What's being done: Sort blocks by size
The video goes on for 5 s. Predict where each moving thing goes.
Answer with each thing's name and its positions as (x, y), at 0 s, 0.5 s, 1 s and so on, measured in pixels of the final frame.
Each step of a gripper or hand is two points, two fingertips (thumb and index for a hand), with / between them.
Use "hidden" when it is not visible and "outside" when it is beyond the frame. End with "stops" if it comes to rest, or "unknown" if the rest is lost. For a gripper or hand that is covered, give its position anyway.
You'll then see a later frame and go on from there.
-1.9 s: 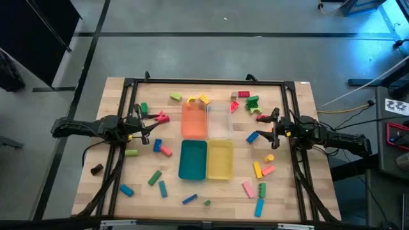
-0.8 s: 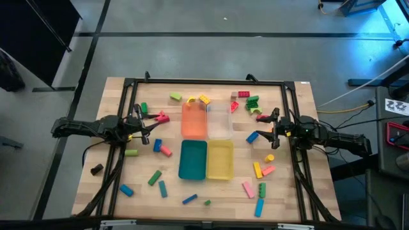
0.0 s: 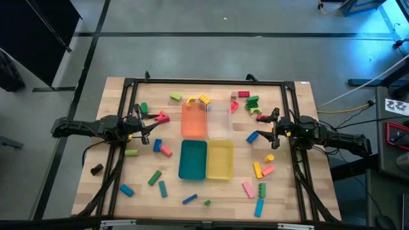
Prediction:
robot's left gripper: (160, 116)/(161, 122) (152, 105)/(155, 111) (165, 118)/(166, 124) (172, 145)/(171, 150) (170, 148)/(170, 153) (172, 146)/(170, 153) (167, 146)/(165, 153) (167, 147)/(164, 153) (169, 148)/(168, 153) (177, 141)/(176, 146) (191, 124)/(192, 129)
robot's right gripper: (255, 131)/(256, 121) (255, 131)/(256, 121) (255, 131)/(256, 121) (255, 131)/(256, 121) (256, 131)/(256, 120) (256, 130)/(256, 120) (256, 130)/(256, 120) (256, 130)/(256, 120) (256, 130)/(256, 120) (258, 126)/(258, 116) (262, 125)/(263, 115)

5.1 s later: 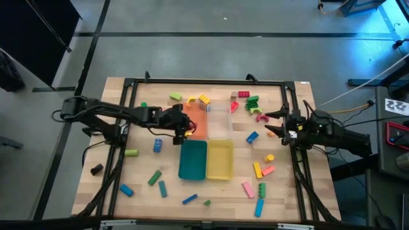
pink cylinder block: hidden (191, 124) hidden hidden hidden hidden hidden hidden hidden hidden (187, 114)
yellow cylinder block: (269, 158) (269, 158) (269, 158) (269, 158) (269, 158) hidden hidden hidden hidden hidden (197, 115)
robot's left gripper: (192, 123)/(192, 128) (195, 119)/(196, 125) (194, 117)/(196, 125) (194, 117)/(196, 125) (194, 118)/(196, 125) (194, 117)/(196, 125) (194, 117)/(196, 125) (196, 114)/(197, 123) (183, 104)/(186, 112) (167, 102)/(173, 109) (147, 103)/(155, 105)
robot's right gripper: (264, 126)/(265, 115) (272, 135)/(268, 125) (265, 141)/(262, 132) (266, 150)/(266, 143) (268, 158)/(267, 148) (270, 163)/(269, 152) (269, 161)/(269, 155) (258, 155)/(258, 149) (228, 137)/(228, 130) (202, 119)/(203, 112) (197, 118)/(198, 111)

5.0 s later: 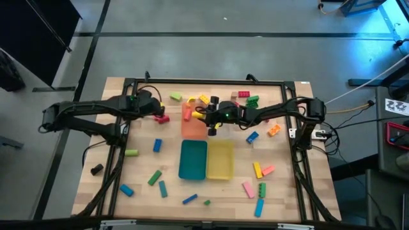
green cylinder block: hidden hidden hidden (144, 108) (144, 108) (144, 108) (145, 107) (152, 104) (175, 102) (181, 112) (187, 121)
robot's left gripper: (147, 103)/(155, 105) (141, 104)/(150, 105) (140, 107)/(148, 107) (141, 105)/(149, 105) (141, 107)/(148, 107) (140, 107)/(146, 107) (142, 106)/(146, 106) (150, 101)/(154, 101) (179, 98)/(182, 99) (195, 110)/(198, 113) (196, 114)/(199, 118)
robot's right gripper: (197, 118)/(198, 111) (200, 109)/(202, 100) (218, 93)/(222, 85) (241, 80)/(247, 72) (251, 82)/(256, 75) (255, 88)/(259, 80) (256, 88)/(260, 81) (250, 90)/(253, 83) (240, 95)/(241, 88) (234, 99)/(234, 92) (233, 97)/(233, 89)

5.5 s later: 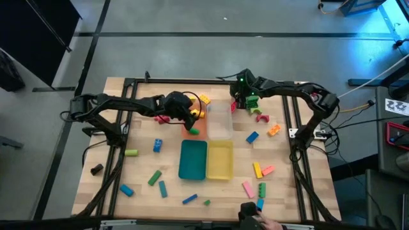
clear plastic tray: (220, 120) (220, 120) (220, 120) (220, 120) (221, 120) (224, 120) (227, 121) stops

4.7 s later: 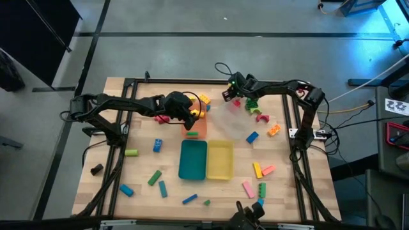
robot's left gripper: (196, 114)/(199, 118) (196, 114)/(198, 118) (196, 114)/(198, 118) (196, 114)/(199, 118) (196, 114)/(199, 118) (196, 114)/(199, 118) (196, 114)/(199, 118) (196, 114)/(199, 118) (189, 98)/(190, 104) (177, 89)/(180, 95) (177, 88)/(180, 93)
robot's right gripper: (230, 92)/(235, 89) (232, 94)/(234, 93) (234, 88)/(234, 88) (253, 98)/(253, 98) (248, 112)/(249, 112) (248, 121)/(248, 120) (236, 127)/(236, 126) (235, 101)/(236, 100) (237, 97)/(241, 94) (237, 98)/(244, 97) (235, 100)/(242, 99)

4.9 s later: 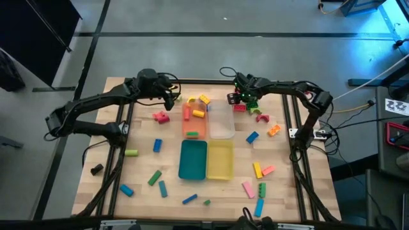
hand on the left: outside outside outside outside outside (138, 228)/(136, 221) (140, 226)/(137, 217) (141, 225)/(138, 216) (144, 224)/(141, 214) (146, 223)/(143, 211) (146, 223)/(143, 211)
robot's left gripper: (177, 88)/(180, 93) (177, 88)/(180, 93) (177, 88)/(180, 93) (175, 84)/(178, 90) (174, 82)/(176, 89) (175, 86)/(176, 93) (174, 92)/(175, 97) (175, 93)/(175, 99) stops
robot's right gripper: (236, 100)/(243, 99) (237, 100)/(239, 100) (237, 97)/(238, 96) (236, 83)/(237, 82) (223, 103)/(224, 102) (221, 110)/(223, 106) (227, 110)/(229, 106) stops

